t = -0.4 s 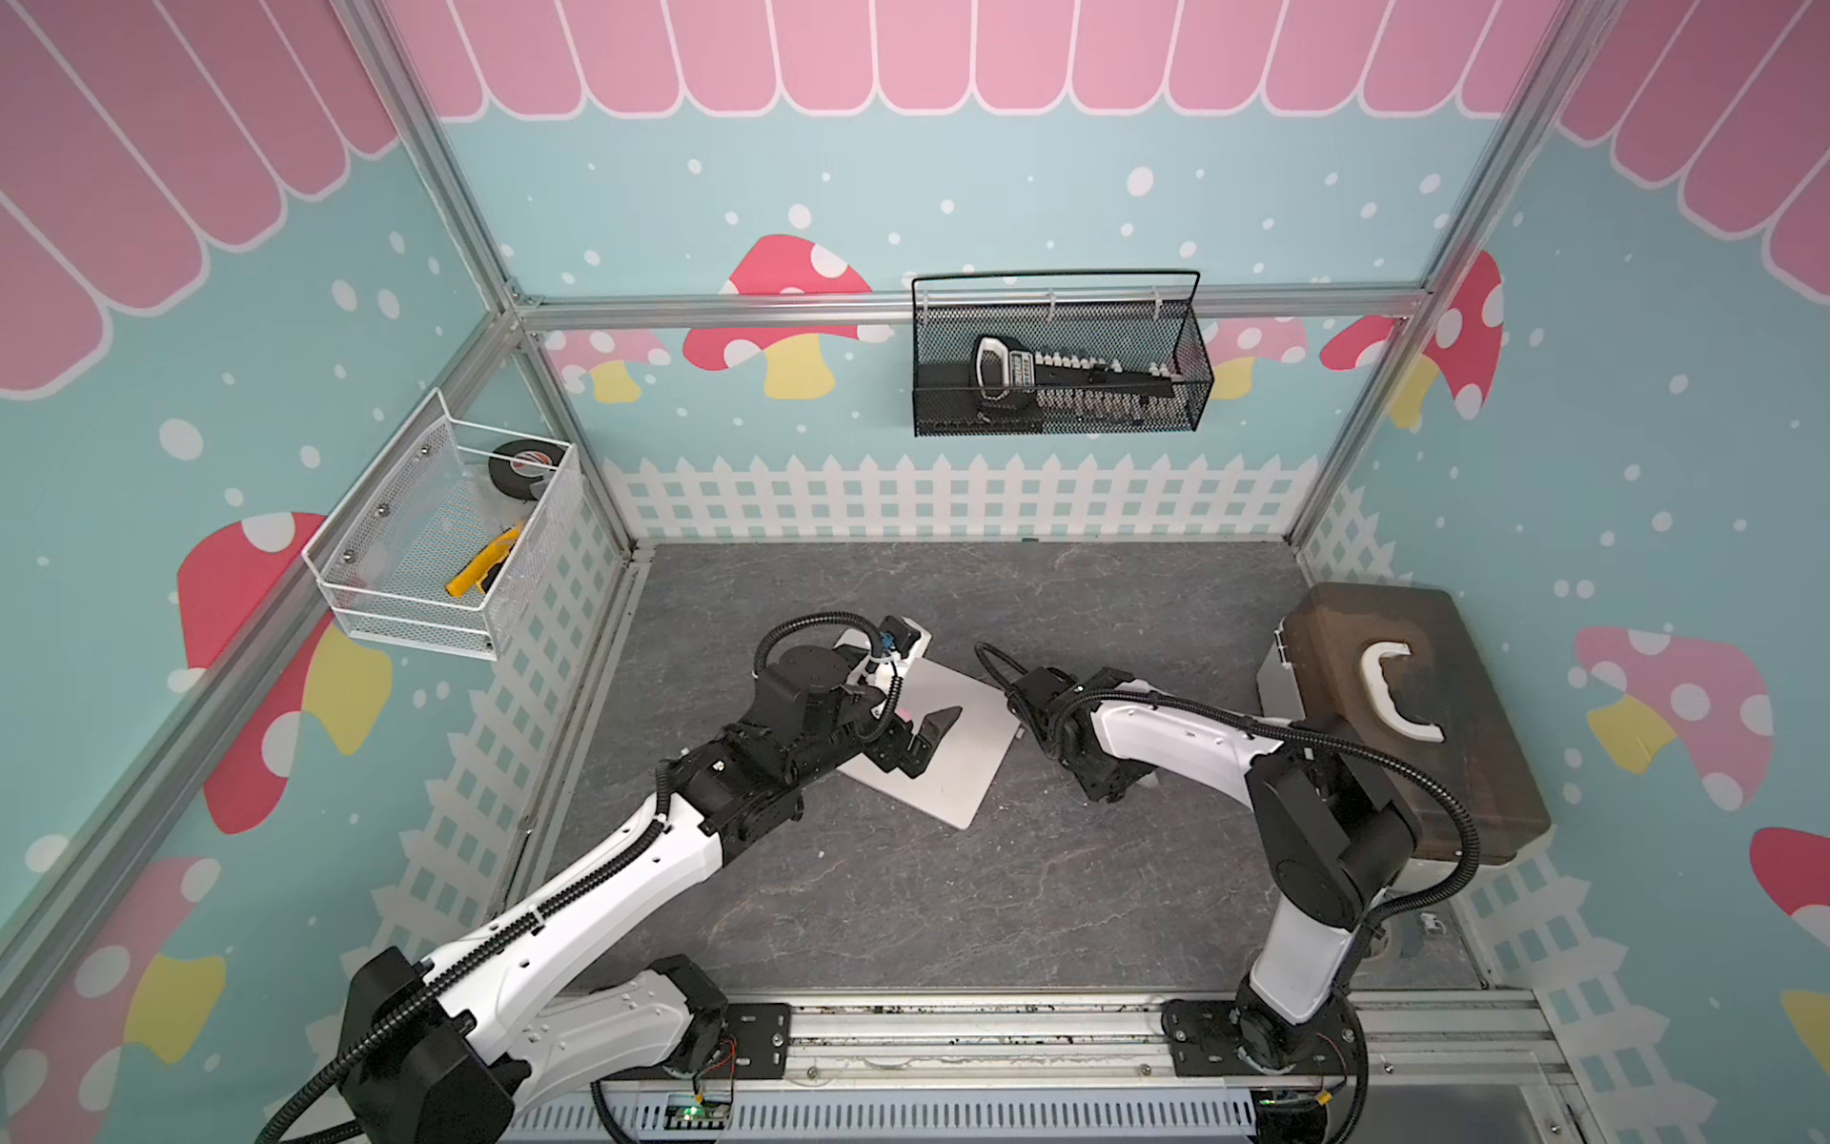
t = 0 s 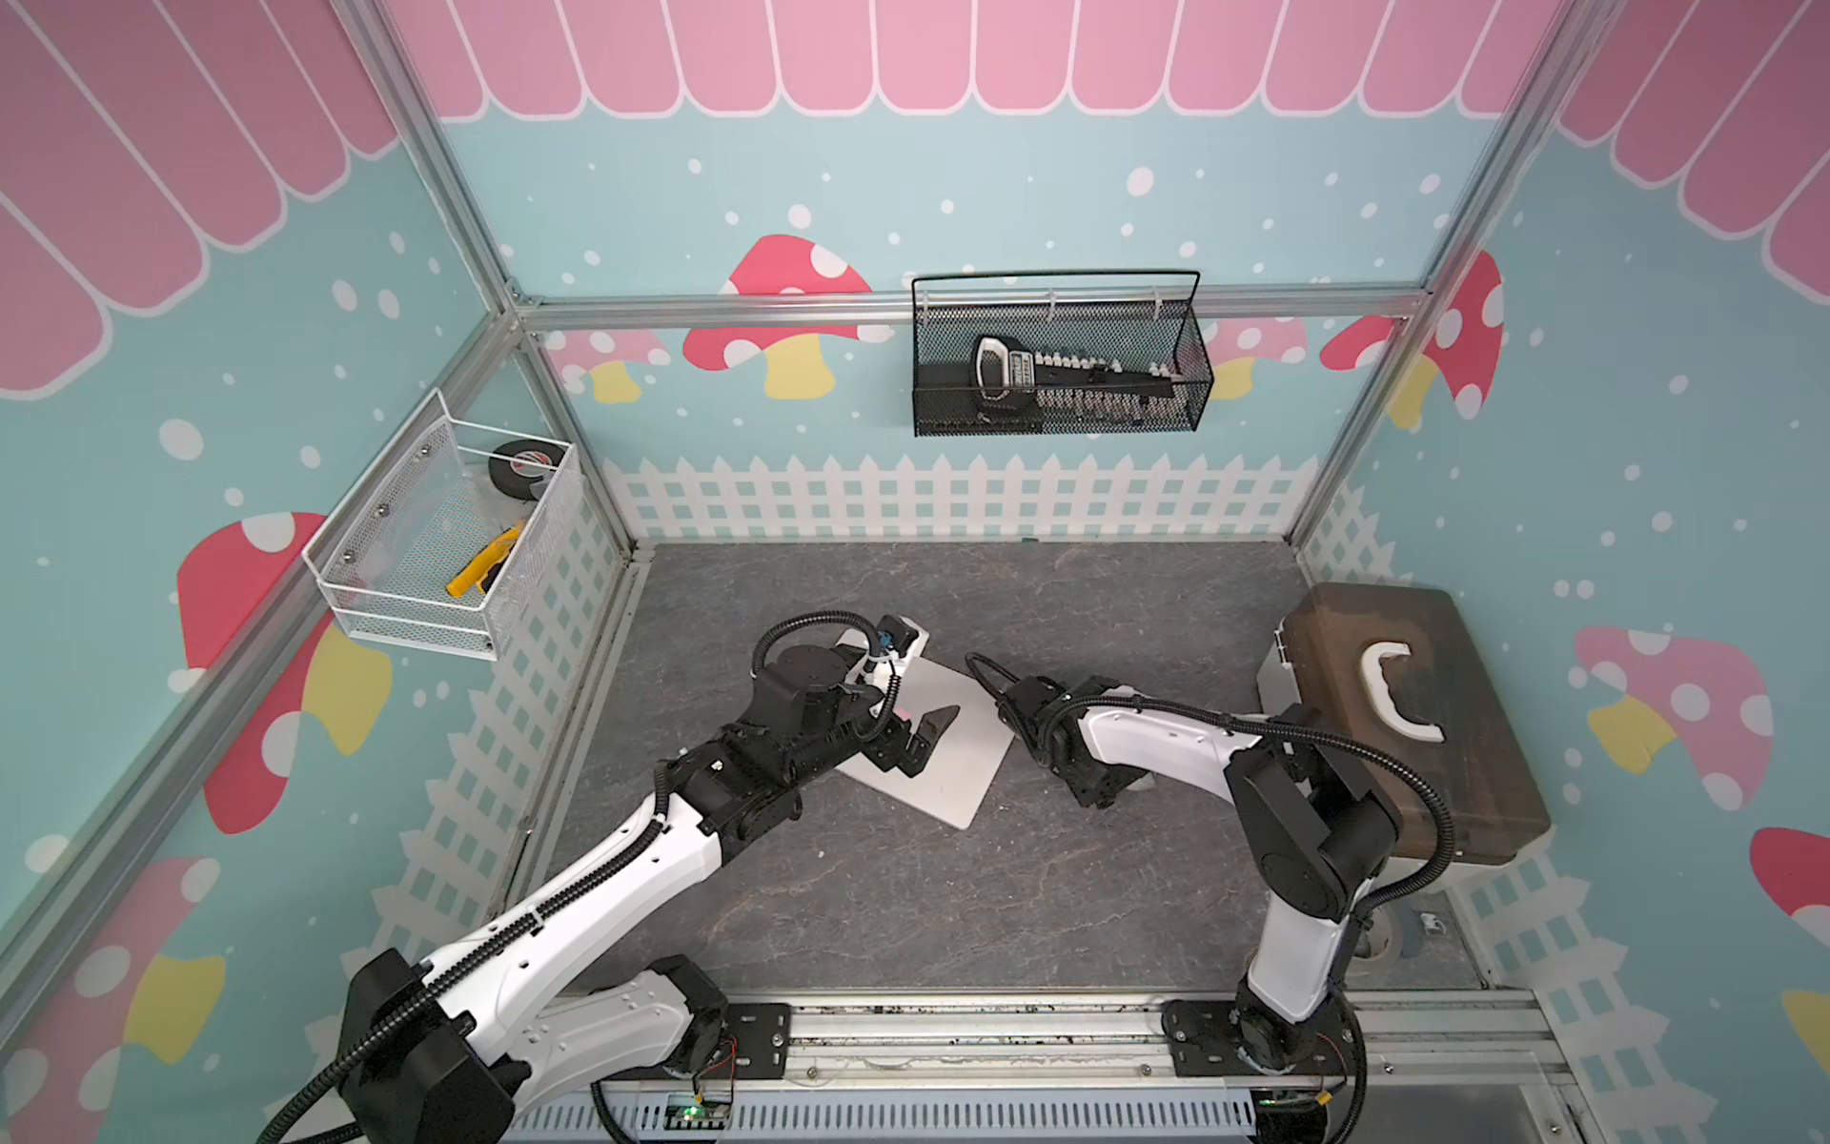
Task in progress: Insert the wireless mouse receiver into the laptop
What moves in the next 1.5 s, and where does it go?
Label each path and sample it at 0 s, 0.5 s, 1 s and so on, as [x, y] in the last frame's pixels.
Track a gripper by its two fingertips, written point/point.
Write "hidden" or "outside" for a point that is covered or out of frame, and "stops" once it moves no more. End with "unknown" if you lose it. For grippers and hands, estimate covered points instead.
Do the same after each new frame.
robot's left gripper: [893, 661]/[954, 710] [886, 659]/[948, 707] [736, 633]/[811, 633] [701, 698]/[770, 687]
robot's right gripper: [1116, 777]/[1139, 761] [1100, 795]/[1139, 768] [1116, 666]/[1176, 652] [1184, 721]/[1249, 719]

